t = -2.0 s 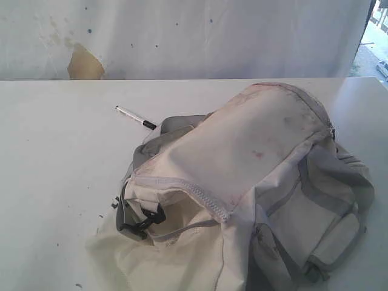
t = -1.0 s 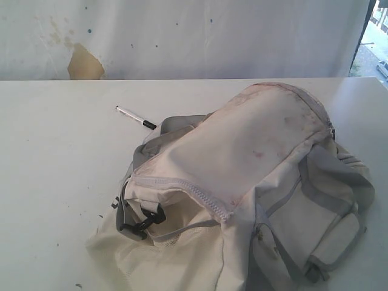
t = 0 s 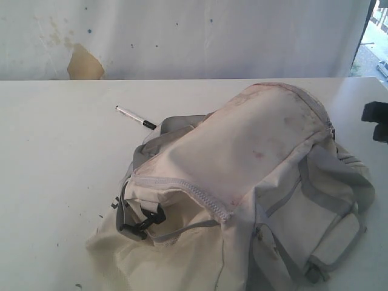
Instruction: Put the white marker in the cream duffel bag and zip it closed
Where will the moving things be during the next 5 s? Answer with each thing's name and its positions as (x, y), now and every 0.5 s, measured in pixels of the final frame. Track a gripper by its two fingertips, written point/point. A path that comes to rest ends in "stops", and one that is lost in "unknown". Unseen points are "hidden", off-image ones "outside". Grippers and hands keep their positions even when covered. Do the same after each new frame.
robot's left gripper: outside outside/(12, 173) outside/(12, 173) outside/(12, 173) outside/(12, 173) outside/(12, 172) outside/(21, 170) (9, 183)/(36, 171) (20, 178)/(46, 167) (19, 175)/(44, 164) (19, 175)/(44, 164)
robot's right gripper: (377, 135)/outside (355, 146)/(381, 154) (355, 147)/(369, 141) (341, 156)/(361, 145) (325, 161)/(346, 149) (324, 150)/(325, 150) (326, 131)/(326, 131) (344, 122)/(360, 138) (329, 132)/(338, 155) (325, 144)/(326, 156) (323, 149)/(323, 152)

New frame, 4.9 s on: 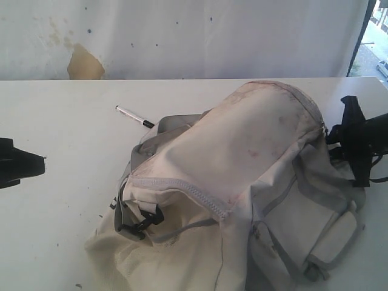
cream duffel bag: (235, 197) (235, 197) (235, 197) (229, 193) (222, 189) (220, 190) (219, 191) (219, 191) (219, 191) (219, 191) (215, 190)
robot's left gripper: (19, 175)/(44, 164) (19, 174)/(44, 164) (19, 169)/(45, 160) (21, 162)/(46, 153) (32, 150)/(55, 140) (63, 122)/(83, 113) (138, 95)/(158, 92) (215, 91)/(243, 90) (248, 98)/(276, 96) stops
robot's right gripper: (322, 145)/(324, 155) (341, 126)/(341, 126) (344, 93)/(344, 94) (315, 42)/(315, 42) (260, 64)/(260, 64) (228, 73)/(251, 76) (260, 82)/(285, 92) (305, 94)/(326, 107) (304, 115)/(321, 119) (293, 125)/(306, 125) (289, 121)/(289, 121)

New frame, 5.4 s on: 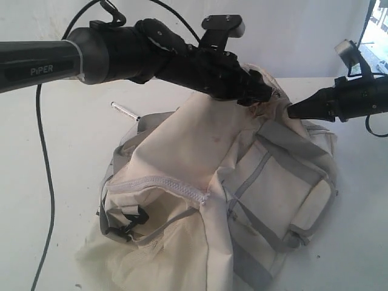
cream duffel bag: (210, 189) (210, 189) (210, 189) (210, 189) (209, 188) (207, 186) (204, 182) (206, 181) stops
robot's left gripper: (250, 89)/(276, 97) (253, 100)/(276, 115) (254, 99)/(268, 107) (260, 105)/(265, 107) (267, 91)/(268, 92) (229, 75)/(230, 76) (169, 64)/(170, 64) (157, 92)/(158, 93) (156, 118)/(157, 118) (160, 120)/(161, 120) (161, 120)/(162, 120)
robot's right gripper: (286, 115)/(286, 115) (286, 115)/(286, 115) (286, 114)/(286, 114) (286, 114)/(286, 114) (286, 114)/(286, 114) (285, 113)/(285, 113) (285, 113)/(286, 113) (293, 109)/(293, 109) (288, 74)/(302, 92) (229, 76)/(243, 74) (198, 87)/(212, 72)

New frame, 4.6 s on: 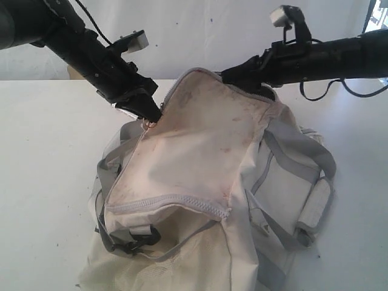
robot's left gripper: (160, 121)/(161, 121) (161, 120)/(162, 120) (161, 120)/(162, 120) (160, 121)/(161, 121) (155, 127)/(156, 127) (136, 160)/(137, 160) (105, 222)/(106, 222) (95, 231)/(119, 237) (75, 153)/(105, 141) (66, 125)/(97, 111) (81, 106)/(110, 90)
robot's right gripper: (221, 78)/(235, 72) (196, 88)/(209, 72) (185, 86)/(199, 66) (187, 84)/(193, 75) (203, 76)/(205, 75) (211, 74)/(212, 72) (213, 73)/(215, 71) (210, 74)/(211, 72) (212, 59)/(214, 58) (228, 74)/(230, 73) (245, 117)/(248, 116)

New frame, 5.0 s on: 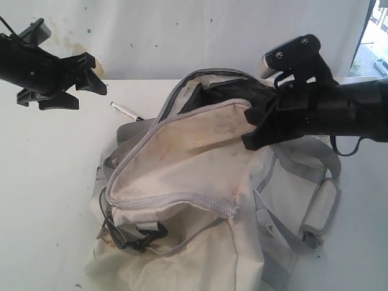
white marker: (130, 115) (130, 115) (130, 115) (129, 115) (126, 114) (123, 114) (115, 91) (137, 69) (186, 66) (210, 85) (212, 98)
robot's left gripper: (81, 106)/(110, 90) (102, 102)/(126, 84) (94, 107)/(119, 98) (120, 98)/(144, 92) (118, 113)/(142, 108) (125, 113)/(131, 112) (114, 90)/(121, 89) (138, 62)/(144, 61) (197, 61)/(202, 62) (216, 73)/(221, 74) (206, 79)/(224, 85)
robot's right gripper: (245, 117)/(248, 116) (257, 143)/(259, 141) stops

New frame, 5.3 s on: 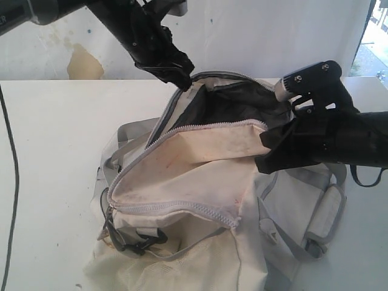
robot's left gripper: (172, 80)/(192, 89) (135, 61)/(158, 74) (111, 79)/(136, 92) (84, 103)/(110, 118) (71, 133)/(97, 149) (77, 151)/(103, 165) (75, 152)/(101, 166) (86, 216)/(107, 231) (90, 226)/(104, 243) (106, 226)/(119, 242) (112, 235)/(114, 237)
robot's right gripper: (262, 141)/(264, 139) (257, 99)/(260, 98) (235, 78)/(244, 76) (222, 68)/(234, 68) (214, 74)/(237, 75) (207, 39)/(235, 44) (202, 116)/(230, 118) (247, 146)/(276, 140) (251, 154)/(281, 146) (251, 154)/(281, 146) (237, 152)/(261, 142)

